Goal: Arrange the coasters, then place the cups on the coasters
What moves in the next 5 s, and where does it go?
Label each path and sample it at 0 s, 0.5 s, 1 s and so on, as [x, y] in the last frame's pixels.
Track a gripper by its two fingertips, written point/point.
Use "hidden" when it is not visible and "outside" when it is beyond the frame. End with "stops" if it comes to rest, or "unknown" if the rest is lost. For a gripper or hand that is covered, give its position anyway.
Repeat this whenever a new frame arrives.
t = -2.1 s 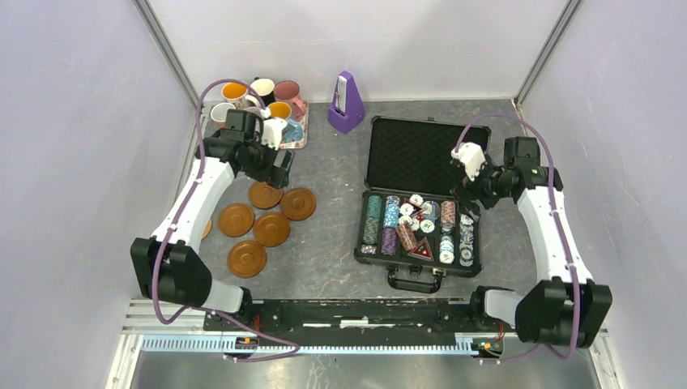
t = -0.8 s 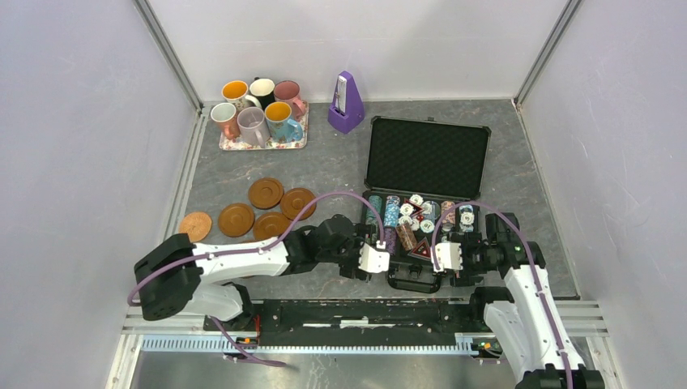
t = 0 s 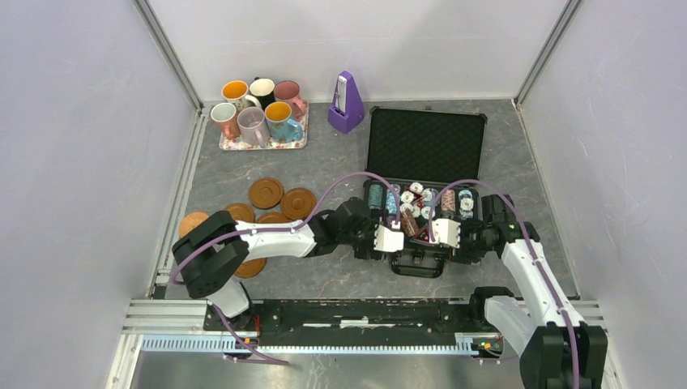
open black poker chip case: [423, 187] [422, 160] [423, 133] [422, 126] stops
brown wooden coaster: [298, 203] [298, 203] [298, 203] [298, 203] [298, 203] [298, 203] [298, 203] [298, 203] [306, 206] [336, 214] [381, 224]
brown wooden coaster: [272, 229] [272, 229] [272, 229] [272, 229] [272, 229] [272, 229] [272, 229] [272, 229] [272, 229] [274, 229] [294, 229]
robot's left gripper: [381, 219]/[380, 247] [385, 192]/[387, 217] [385, 167]/[389, 188] [384, 156]/[388, 176] [353, 137]/[363, 166] [243, 183]/[267, 195] [237, 217]/[257, 227] [249, 214]/[264, 227] [253, 215]/[265, 230] [267, 214]/[274, 228] [293, 216]/[296, 230]
robot's right gripper: [457, 256]/[459, 233] [462, 220]/[464, 209] [460, 192]/[463, 182] [460, 181]/[464, 169] [450, 170]/[461, 141] [374, 184]/[382, 156] [315, 197]/[322, 172] [299, 198]/[308, 175] [303, 203]/[310, 184] [340, 211]/[345, 196] [394, 221]/[399, 208]

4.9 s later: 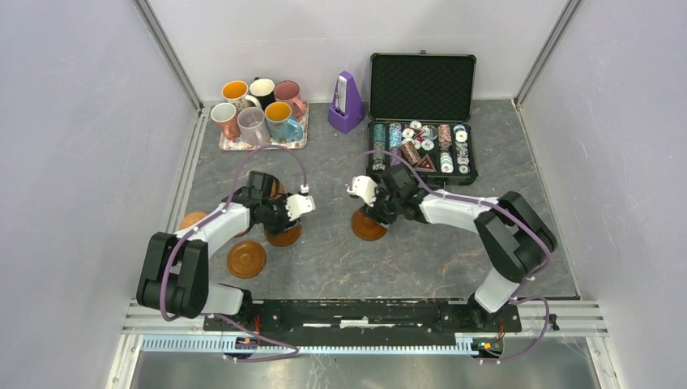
brown wooden coaster: [369, 224] [412, 224] [455, 224] [490, 224] stops
brown wooden coaster: [282, 230] [328, 228] [374, 225] [411, 223] [419, 221] [428, 219] [430, 218] [431, 219] stops
robot's left gripper: [284, 217]/[288, 230] [325, 214]/[326, 227] [366, 208]/[367, 219] [417, 209]/[420, 221] [422, 208]/[426, 219] [432, 204]/[436, 216] [434, 206]/[438, 218] [435, 216]/[438, 228] [436, 224]/[440, 236] [433, 221]/[437, 235] [403, 193]/[411, 213]
robot's right gripper: [374, 220]/[379, 207] [433, 222]/[439, 209] [481, 224]/[489, 213] [494, 223]/[501, 213] [494, 220]/[502, 211] [490, 218]/[499, 209] [489, 217]/[499, 209] [489, 217]/[499, 209] [489, 217]/[498, 209] [486, 210]/[498, 199] [469, 190]/[485, 172]

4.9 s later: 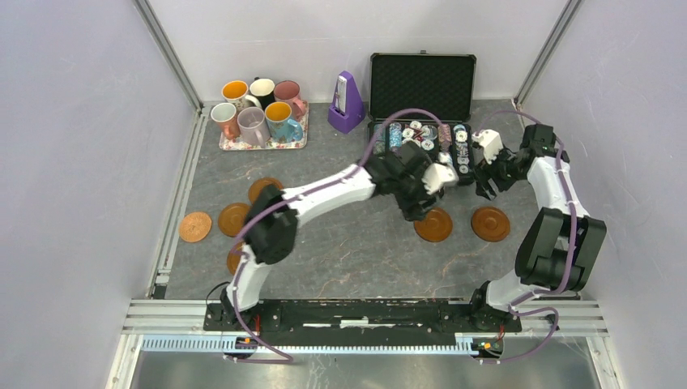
brown wooden coaster: [265, 193] [265, 193] [265, 193] [285, 205] [317, 218] [365, 224] [374, 224] stops
brown wooden coaster: [236, 219] [236, 219] [236, 219] [236, 219] [236, 219] [236, 219] [236, 219] [236, 219] [236, 219] [242, 219] [253, 219]
robot's left gripper: [416, 200]/[423, 219] [263, 172]/[283, 181] [242, 188]/[260, 193] [257, 188]/[268, 193] [309, 204]/[316, 214] [364, 207]/[369, 218] [371, 206]/[377, 218] [342, 186]/[355, 203] [225, 203]/[246, 208] [214, 215]/[232, 220] [234, 210]/[246, 216]
robot's right gripper: [475, 192]/[491, 176] [436, 186]/[452, 164] [436, 184]/[452, 163] [440, 186]/[456, 164] [445, 189]/[463, 167] [462, 189]/[484, 172] [462, 190]/[484, 172] [460, 190]/[481, 172] [454, 190]/[473, 171] stops

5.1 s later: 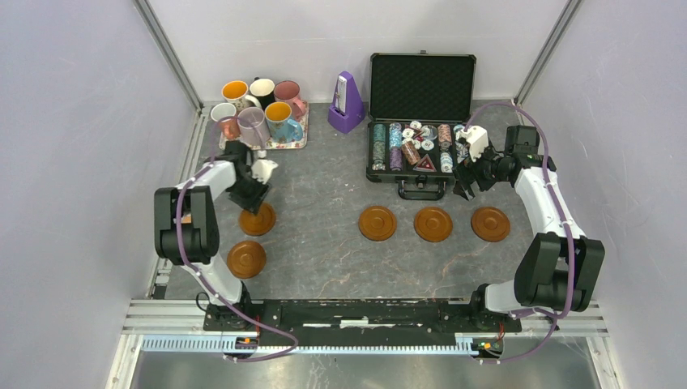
brown wooden coaster: [257, 219] [309, 221] [317, 222] stops
brown wooden coaster: [247, 259] [247, 259] [247, 259] [247, 259] [247, 259] [250, 252] [260, 231] [268, 219] stops
robot's left gripper: [247, 207]/[257, 214] [300, 206]/[308, 215] [309, 207]/[319, 217] [291, 199]/[308, 214] [235, 234]/[252, 251] [235, 243]/[245, 259] [248, 218]/[258, 229] [259, 202]/[269, 213] [243, 197]/[260, 209] [185, 219]/[204, 221] [192, 224]/[207, 225]

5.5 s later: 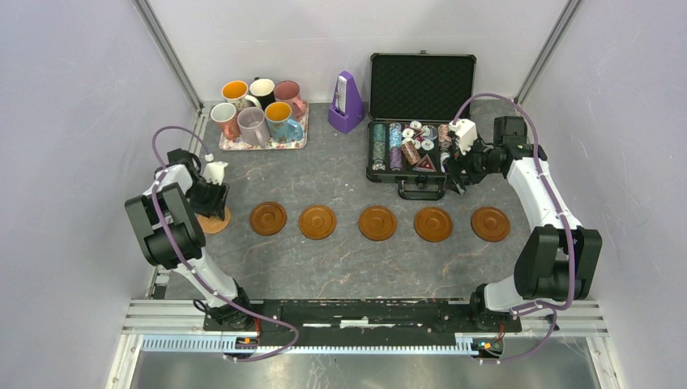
floral tray: [264, 127] [264, 127] [264, 127] [264, 127] [264, 127] [264, 127] [267, 130] [277, 142] [291, 157] [299, 165] [302, 167]
pink patterned mug: [289, 97] [289, 97] [289, 97] [289, 97] [289, 97] [289, 97] [291, 99] [303, 111] [319, 126] [327, 133] [330, 136]
white mug with orange interior: [237, 97] [237, 97] [237, 97] [237, 97] [237, 97] [237, 97] [239, 100] [250, 111] [264, 125] [271, 132] [274, 134]
black mug with cream interior: [263, 92] [263, 92] [263, 92] [263, 92] [263, 92] [263, 93] [265, 95] [275, 106] [290, 120] [298, 128] [301, 130]
salmon mug with white interior: [225, 119] [225, 119] [225, 119] hidden [225, 119] [225, 119] [227, 123] [237, 134] [251, 149] [259, 157] [261, 160]
lilac mug: [252, 126] [252, 126] [252, 126] [252, 126] [252, 126] [252, 126] [254, 128] [264, 140] [279, 156] [287, 164] [290, 167]
blue mug with yellow interior: [282, 121] [282, 121] [282, 121] [282, 121] [282, 121] [282, 119] [285, 122] [297, 134] [312, 150] [320, 158] [323, 160]
robot's left gripper: [211, 215]/[224, 218] [216, 217]/[230, 220] [225, 167]/[242, 177] [262, 147]/[270, 163] [280, 139]/[284, 153] [282, 146]/[283, 150] [283, 151]/[283, 151] [297, 166]/[297, 166] [312, 186]/[312, 186] [319, 191]/[319, 191] [322, 194]/[322, 194]
robot's right gripper: [444, 185]/[463, 166] [444, 185]/[463, 166] [440, 175]/[460, 157] [434, 159]/[456, 143] [439, 161]/[460, 143] [439, 166]/[459, 148] stops

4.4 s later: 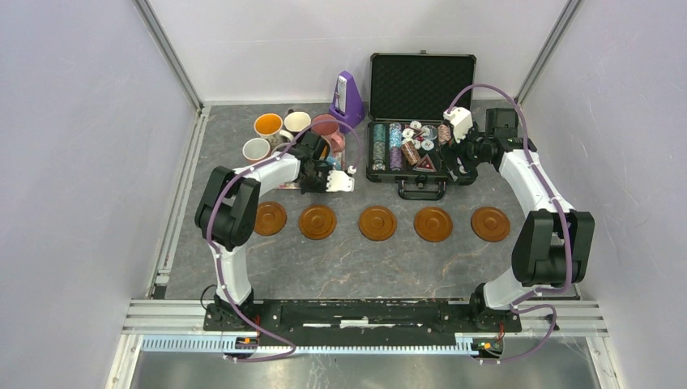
pink patterned mug: [326, 132] [330, 135] [331, 136] [331, 136] [331, 136] [331, 136] [331, 136] [331, 136] [331, 136] [333, 132] [348, 114]
robot's left gripper: [318, 191]/[318, 191] [321, 194]/[321, 194] [324, 192]/[323, 202] [305, 163]/[313, 190] [263, 151]/[286, 166] [258, 158]/[281, 171] [256, 158]/[280, 170] [257, 161]/[281, 170] [256, 155]/[281, 163] [255, 152]/[281, 159] [253, 142]/[280, 149]
robot's right gripper: [441, 170]/[461, 152] [440, 169]/[460, 150] [439, 165]/[459, 147] [411, 138]/[430, 118] [353, 139]/[369, 116] [342, 150]/[357, 128] [342, 150]/[352, 135] [341, 153]/[348, 142] [342, 150]/[345, 145] [343, 147]/[346, 143] [364, 126]/[368, 122]

